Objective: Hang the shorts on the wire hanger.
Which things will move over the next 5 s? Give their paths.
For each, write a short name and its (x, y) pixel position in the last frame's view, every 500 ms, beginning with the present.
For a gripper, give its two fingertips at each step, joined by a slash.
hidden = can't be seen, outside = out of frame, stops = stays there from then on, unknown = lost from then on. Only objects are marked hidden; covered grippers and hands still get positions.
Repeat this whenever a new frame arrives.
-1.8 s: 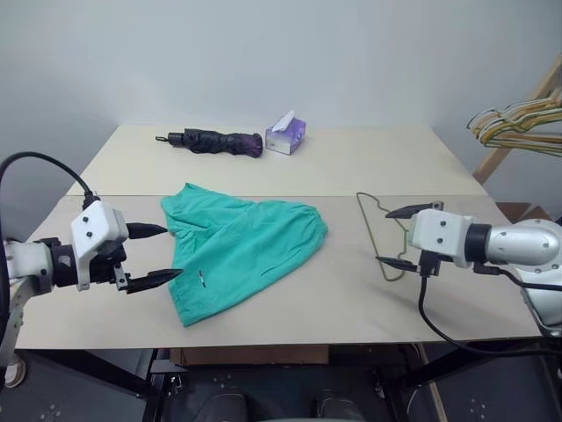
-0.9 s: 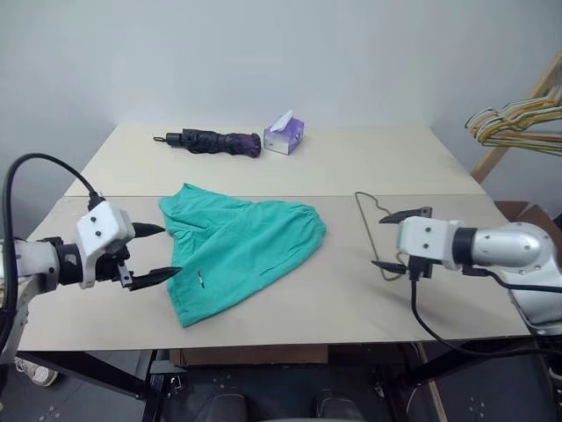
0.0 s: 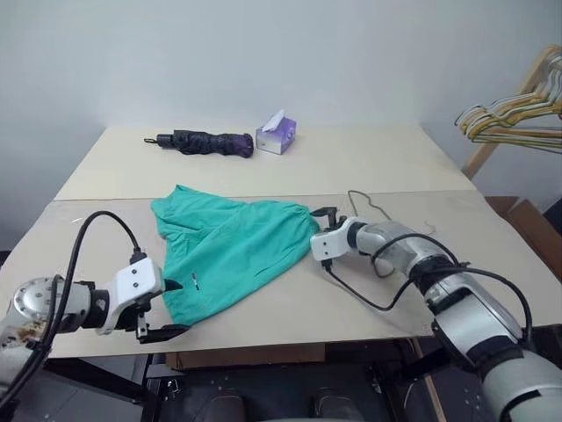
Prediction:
teal shorts: (226, 247) (226, 247) (224, 247) (222, 246) (226, 253) (229, 217) (233, 116) (239, 206) (243, 246) (246, 252) (243, 256)
left gripper: (184, 288)/(191, 327) (185, 289)/(193, 325) (188, 293)/(194, 324) (185, 299)/(187, 315) (166, 303)/(166, 307) (145, 213)/(145, 218) (120, 39)/(120, 46) (147, 227)/(147, 232) (158, 307)/(158, 312) (159, 315)/(159, 320) (179, 285)/(183, 305)
right gripper: (309, 214)/(313, 244) (306, 226)/(309, 241) (303, 235)/(305, 240) (306, 239)/(307, 242) (314, 262)/(315, 265) (321, 219)/(322, 224) (322, 111)/(322, 116) (319, 224)/(320, 228) (319, 276)/(321, 280) (323, 287)/(325, 290) (340, 261)/(336, 270)

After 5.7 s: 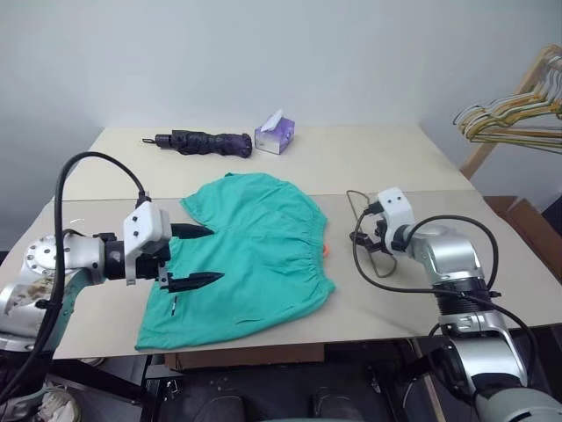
green wire hanger: (381, 230) (379, 231) (371, 228) (368, 218) (330, 189) (291, 160) (268, 146) (272, 155) (263, 156) (235, 148) (235, 137)
left gripper: (215, 232)/(225, 274) (221, 229)/(232, 272) (223, 221)/(237, 261) (217, 197)/(240, 225) (228, 174)/(246, 190) (238, 150)/(251, 155) (248, 140)/(257, 144) (256, 156)/(261, 158) (249, 158)/(253, 160) (219, 151)/(222, 154) (211, 145)/(213, 149)
right gripper: (371, 216)/(357, 234) (369, 228)/(361, 238) (367, 234)/(364, 237) (363, 226)/(361, 229) (335, 215)/(333, 218) (307, 204)/(305, 206) (290, 198)/(288, 201) (292, 203)/(290, 206) (311, 182)/(290, 212) (322, 205)/(311, 233) (298, 237)/(298, 258)

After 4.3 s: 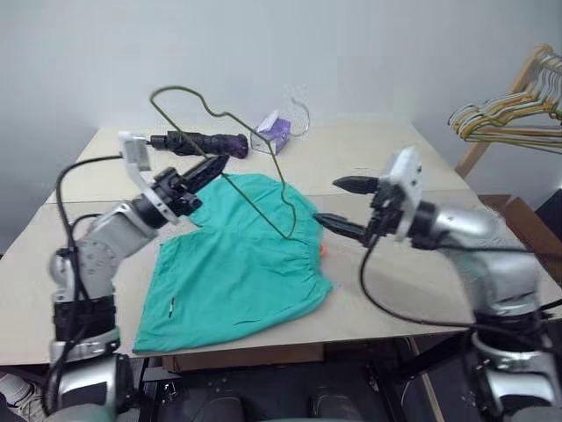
teal shorts: (234, 264) (231, 265) (231, 265) (231, 265) (231, 265) (231, 265) (231, 265) (231, 265) (231, 265) (236, 263) (253, 255)
green wire hanger: (237, 154) (233, 138) (238, 137) (235, 135) (265, 114) (342, 196) (361, 239) (363, 267) (347, 254) (332, 242) (333, 217)
left gripper: (226, 155)/(229, 157) (209, 146)/(212, 149) (213, 144)/(216, 148) (213, 144)/(215, 148) (225, 171)/(231, 186) (222, 223)/(235, 248) (224, 240)/(238, 268) (228, 247)/(241, 276) (230, 248)/(242, 278) (229, 250)/(243, 280) (223, 254)/(239, 283)
right gripper: (333, 183)/(313, 215) (306, 238)/(308, 258) (285, 236)/(283, 256) (278, 241)/(277, 247) (281, 219)/(281, 222) (349, 261)/(350, 265) (372, 295)/(373, 299) (380, 323)/(380, 326) (371, 310)/(371, 314) (362, 292)/(362, 296) (354, 264)/(355, 267)

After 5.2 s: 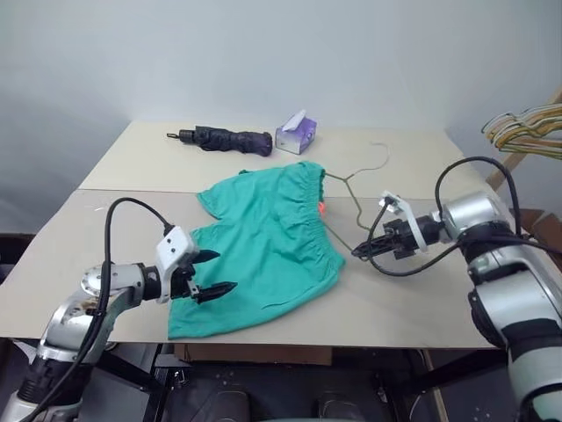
teal shorts: (261, 251) (242, 255) (231, 261) (227, 264) (225, 264) (221, 263) (213, 260) (210, 257) (222, 252) (233, 247) (241, 245)
green wire hanger: (335, 206) (298, 199) (277, 202) (271, 203) (269, 202) (264, 196) (254, 183) (246, 173) (242, 179) (238, 185) (237, 189)
left gripper: (220, 255)/(237, 284) (198, 173)/(214, 211) (207, 150)/(213, 192) (236, 177)/(231, 206) (232, 196)/(231, 208) (224, 199)/(225, 203) (214, 190)/(215, 194) (206, 184)/(207, 187) (202, 188)/(202, 191) (197, 192)/(197, 195) (195, 196)/(195, 199)
right gripper: (351, 251)/(352, 254) (331, 249)/(332, 252) (326, 243)/(327, 246) (323, 241)/(324, 243) (322, 238)/(323, 241) (321, 235)/(318, 242) (323, 238)/(310, 250) (309, 237)/(292, 251) (314, 228)/(305, 237) (319, 218)/(317, 223) (324, 207)/(324, 211)

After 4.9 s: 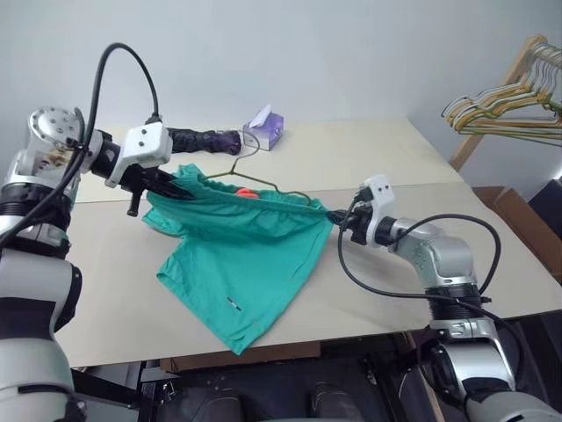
teal shorts: (240, 246) (247, 240) (249, 238) (249, 242) (249, 242) (249, 243) (249, 244) (249, 244) (252, 243) (265, 241) (326, 226)
green wire hanger: (237, 190) (237, 187) (239, 184) (240, 189) (241, 192) (241, 194) (240, 193) (240, 193) (249, 192) (277, 184) (378, 166)
left gripper: (194, 196)/(194, 200) (198, 195)/(198, 199) (203, 194)/(203, 198) (204, 200)/(204, 203) (205, 202)/(205, 205) (205, 203)/(205, 206) (204, 205)/(204, 209) (195, 185)/(201, 218) (177, 170)/(183, 209) (158, 153)/(174, 188) (192, 150)/(207, 186)
right gripper: (326, 213)/(326, 216) (318, 184)/(318, 188) (308, 186)/(308, 190) (296, 177)/(296, 183) (303, 179)/(296, 202) (304, 186)/(294, 213) (298, 202)/(293, 212) (295, 207)/(293, 212) (302, 210)/(300, 215) (324, 210)/(322, 213) (394, 197)/(393, 201)

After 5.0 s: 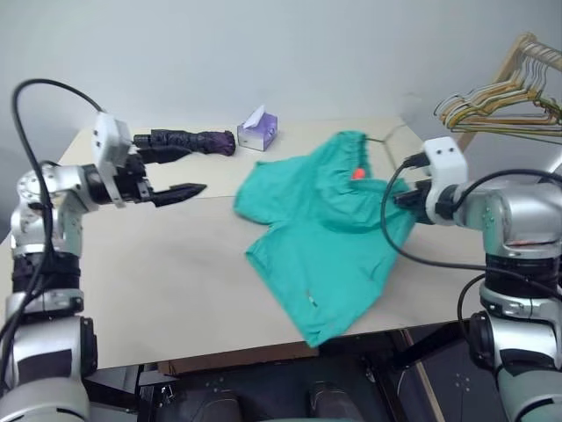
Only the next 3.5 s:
teal shorts: (326, 226) (417, 207) (462, 217) (499, 224) (497, 225) (496, 225) (496, 225) (528, 249)
green wire hanger: (378, 166) (496, 158) hidden hidden hidden hidden hidden hidden
left gripper: (192, 150)/(207, 186) (216, 149)/(236, 186) (219, 138)/(238, 178) (218, 120)/(234, 164) (215, 110)/(230, 156) (212, 101)/(226, 149) (199, 129)/(220, 165) (187, 176)/(212, 206)
right gripper: (394, 197)/(393, 201) (501, 156)/(499, 161) outside outside outside outside (518, 69)/(558, 88) (389, 173)/(423, 176)

